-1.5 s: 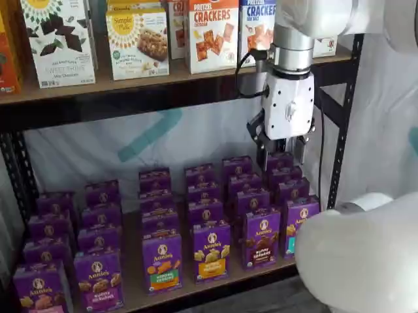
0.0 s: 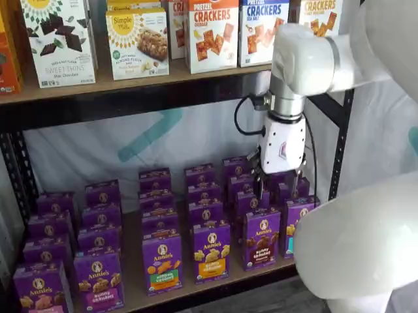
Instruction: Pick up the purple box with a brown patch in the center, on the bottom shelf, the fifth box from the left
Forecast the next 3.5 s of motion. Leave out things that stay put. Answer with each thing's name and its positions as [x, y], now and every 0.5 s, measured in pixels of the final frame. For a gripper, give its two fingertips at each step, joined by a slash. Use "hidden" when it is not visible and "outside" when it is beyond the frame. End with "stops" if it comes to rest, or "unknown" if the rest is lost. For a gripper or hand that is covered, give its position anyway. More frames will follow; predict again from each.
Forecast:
white gripper with black fingers: [260, 200]/[293, 196] [259, 212]/[290, 208] [258, 225]/[287, 221] [253, 227]/[281, 222] [248, 226]/[275, 222] [243, 225]/[270, 220] [242, 222]/[267, 217] [244, 220]/[268, 216]

